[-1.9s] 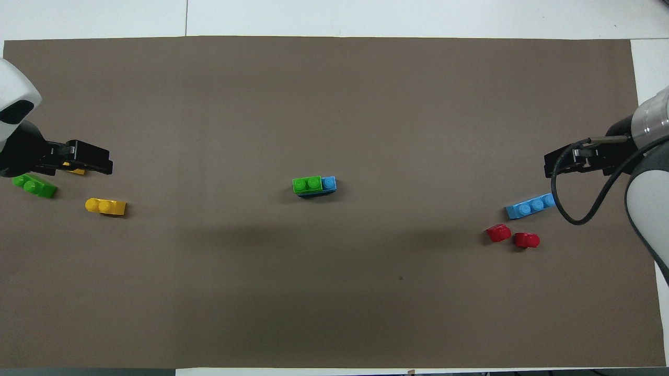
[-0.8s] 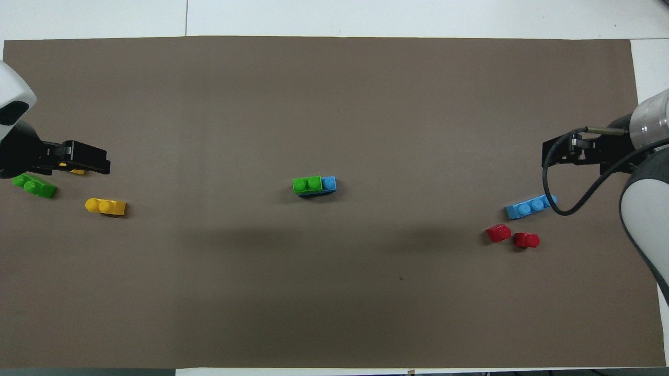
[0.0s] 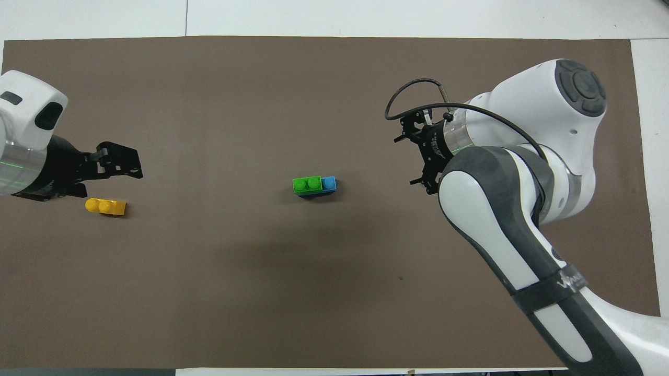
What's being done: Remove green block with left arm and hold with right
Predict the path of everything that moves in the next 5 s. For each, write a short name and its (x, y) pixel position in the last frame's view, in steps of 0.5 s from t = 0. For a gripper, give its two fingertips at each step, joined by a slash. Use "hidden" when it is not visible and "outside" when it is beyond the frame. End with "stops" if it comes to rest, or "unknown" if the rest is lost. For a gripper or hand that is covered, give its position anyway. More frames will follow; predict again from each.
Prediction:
green block: (307, 186) (307, 186) (307, 186) (307, 186) (308, 185) (309, 183) (310, 183) (311, 181) (311, 179) (301, 174) (243, 157)
long blue block: (316, 187) (316, 187) (316, 187) (316, 187) (317, 186) (318, 184) (318, 184) (319, 183) (320, 182) (319, 181) (361, 151)
robot's left gripper: (136, 170)/(84, 189) (213, 150)/(187, 195) (232, 158)/(221, 206) (261, 160)/(263, 204) (278, 169)/(286, 210) (290, 172)/(301, 209) (295, 165)/(305, 202) (301, 173)/(305, 189) (302, 173)/(305, 187) (285, 165)/(289, 179) (235, 145)/(239, 160)
robot's right gripper: (412, 179)/(398, 141) (375, 185)/(369, 148) (358, 192)/(353, 157) (341, 197)/(337, 163) (332, 198)/(328, 165) (331, 188)/(330, 175) (333, 187)/(332, 174) (333, 187)/(332, 174) (334, 186)/(333, 172) (334, 185)/(333, 172) (353, 158)/(353, 144)

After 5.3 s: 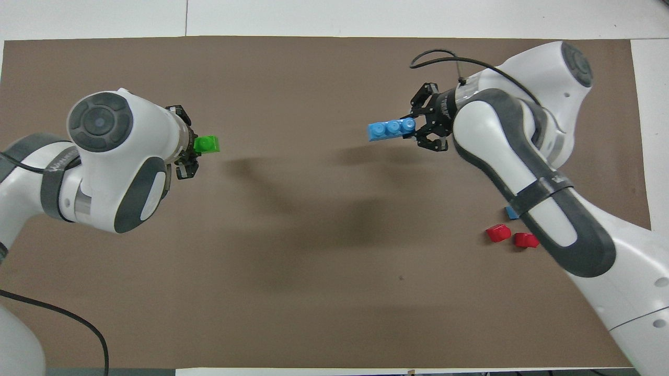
green block: (201, 145) (155, 144) (136, 146) (124, 143) stops
long blue block: (392, 129) (489, 144) (490, 162) (490, 167) stops
robot's left gripper: (194, 137)/(197, 152) (146, 135)/(146, 149) (129, 135)/(127, 148) (116, 132)/(113, 145) (122, 121)/(115, 150) (116, 110)/(95, 145) (104, 139)/(60, 158) (94, 171)/(40, 181) stops
robot's right gripper: (403, 136)/(401, 122) (500, 150)/(496, 136) (500, 168)/(498, 155) (503, 176)/(498, 149) (533, 166)/(520, 127) (585, 163)/(540, 144) (614, 174)/(561, 173) (616, 172)/(561, 173) (619, 172)/(564, 173) (626, 170)/(569, 172) (626, 170)/(569, 172)

